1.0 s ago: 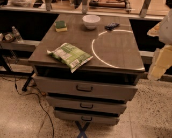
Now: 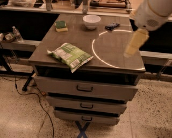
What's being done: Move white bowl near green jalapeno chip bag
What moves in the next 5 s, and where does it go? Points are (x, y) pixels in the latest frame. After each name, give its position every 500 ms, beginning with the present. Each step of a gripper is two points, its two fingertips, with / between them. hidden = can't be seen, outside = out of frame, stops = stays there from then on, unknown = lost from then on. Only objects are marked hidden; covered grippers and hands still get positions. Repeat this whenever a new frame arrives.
white bowl: (91, 22) (91, 22) (91, 22) (91, 22) (91, 22) (91, 22) (91, 22) (91, 22) (92, 21) (86, 21) (75, 27)
robot gripper with yellow fingers: (127, 56)/(130, 16) (117, 50)/(123, 12) (108, 44)/(115, 8) (99, 39)/(108, 5) (90, 35)/(100, 6) (81, 32)/(93, 6) (78, 32)/(90, 10) (84, 27)/(90, 15) (87, 21)/(88, 19) (82, 14)/(81, 12) (79, 19)/(79, 17)

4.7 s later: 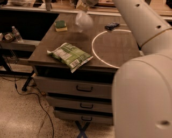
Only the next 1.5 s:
white bowl: (84, 21) (70, 30) (57, 39) (48, 45)
robot gripper with yellow fingers: (80, 11)/(79, 9) (79, 23)/(78, 21) (77, 35)/(77, 33) (76, 43)/(76, 41)

